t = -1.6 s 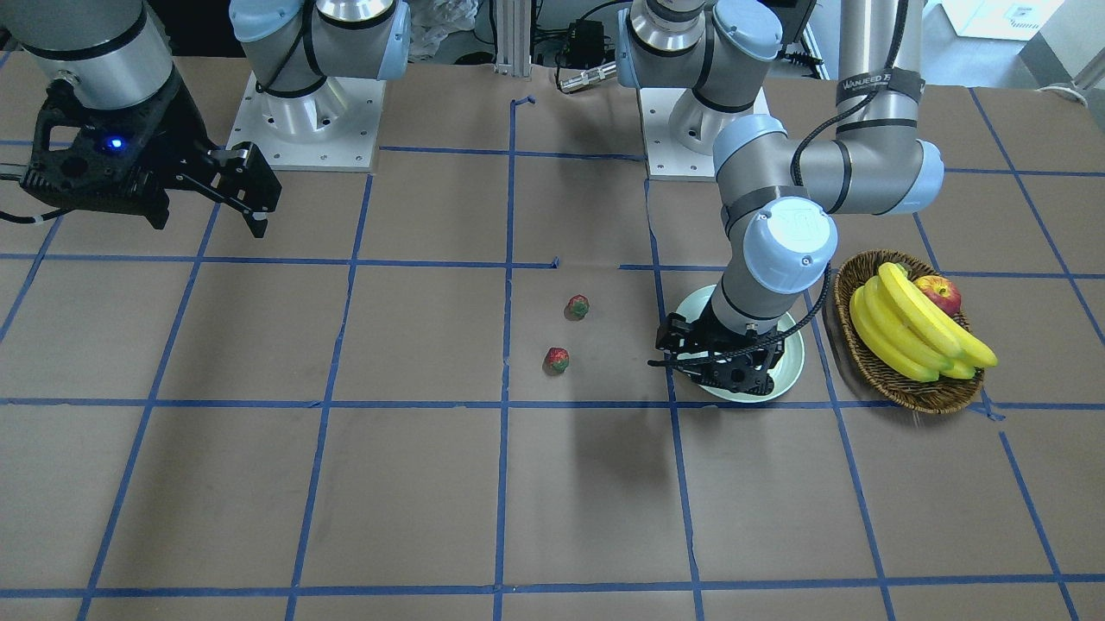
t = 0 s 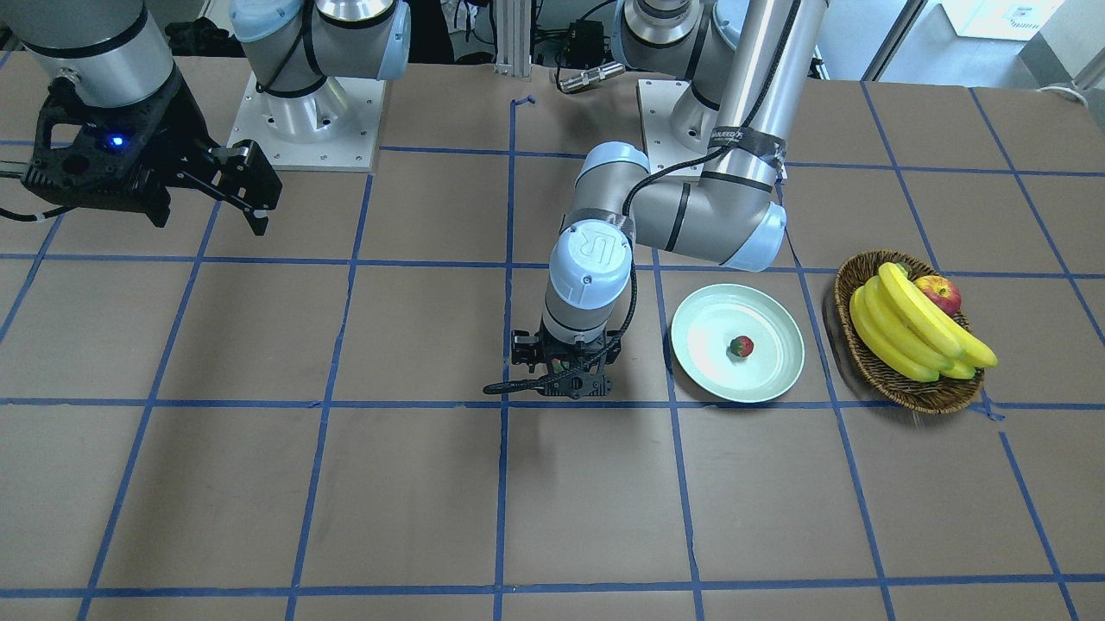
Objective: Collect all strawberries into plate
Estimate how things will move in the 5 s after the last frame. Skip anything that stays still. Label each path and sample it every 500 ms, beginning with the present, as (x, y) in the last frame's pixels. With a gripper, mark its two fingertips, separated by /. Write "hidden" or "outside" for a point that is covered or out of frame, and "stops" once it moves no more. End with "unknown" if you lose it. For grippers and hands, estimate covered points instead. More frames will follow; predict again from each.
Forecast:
robot's left gripper: (586, 369)/(532, 370) (573, 366)/(548, 367) (588, 363)/(567, 363) (664, 348)/(643, 349) (709, 340)/(689, 339) (709, 338)/(673, 337) (658, 328)/(603, 328) (611, 311)/(559, 312) (603, 305)/(555, 306) (600, 310)/(558, 310) (590, 310)/(571, 311)

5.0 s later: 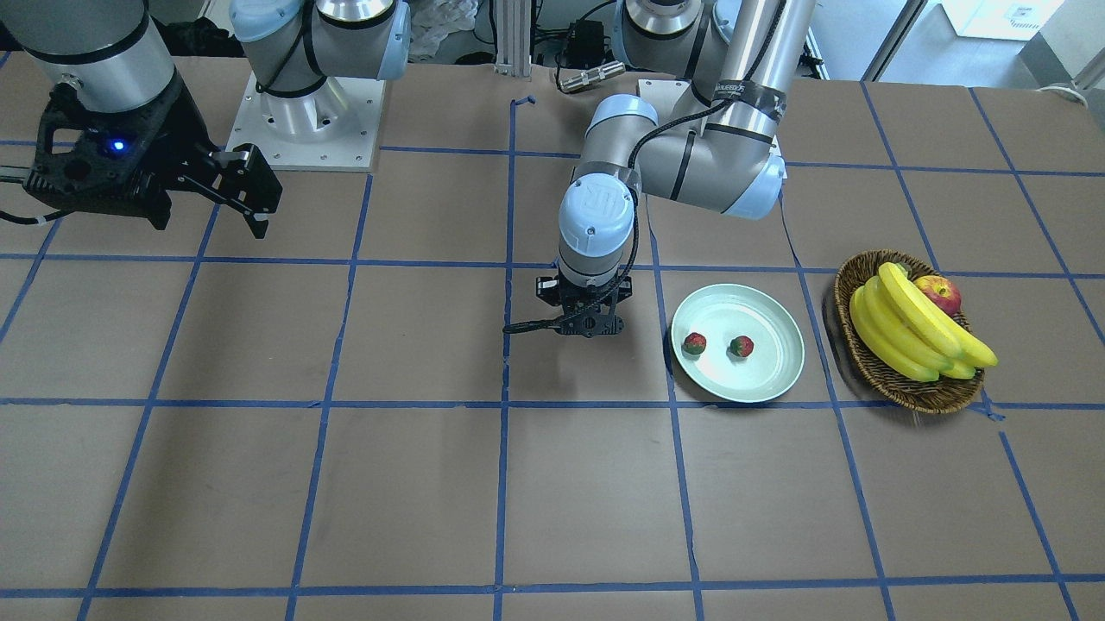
robot's left gripper: (590, 311)/(571, 311) (614, 317)/(595, 318) (698, 326)/(678, 326) (736, 319)/(716, 317) (764, 324)/(709, 319) (808, 299)/(733, 290) (777, 260)/(691, 247) (738, 291)/(652, 279) (765, 273)/(679, 266) (777, 247)/(692, 237) (774, 244)/(691, 234)

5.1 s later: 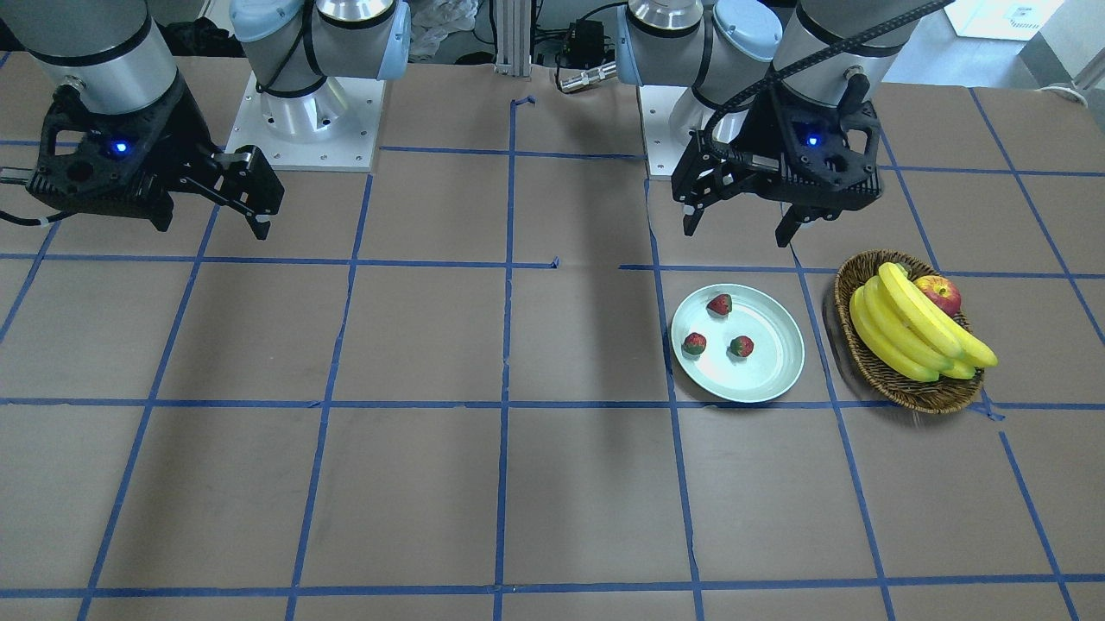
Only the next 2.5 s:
robot's left gripper: (777, 244)/(693, 234) (799, 249)/(711, 245) (799, 246)/(713, 248) (793, 249)/(709, 251) stops
robot's right gripper: (262, 233)/(171, 225) (262, 235)/(171, 226) (267, 234)/(176, 227) (274, 224)/(183, 218) (278, 225)/(187, 220) (288, 227)/(197, 224)

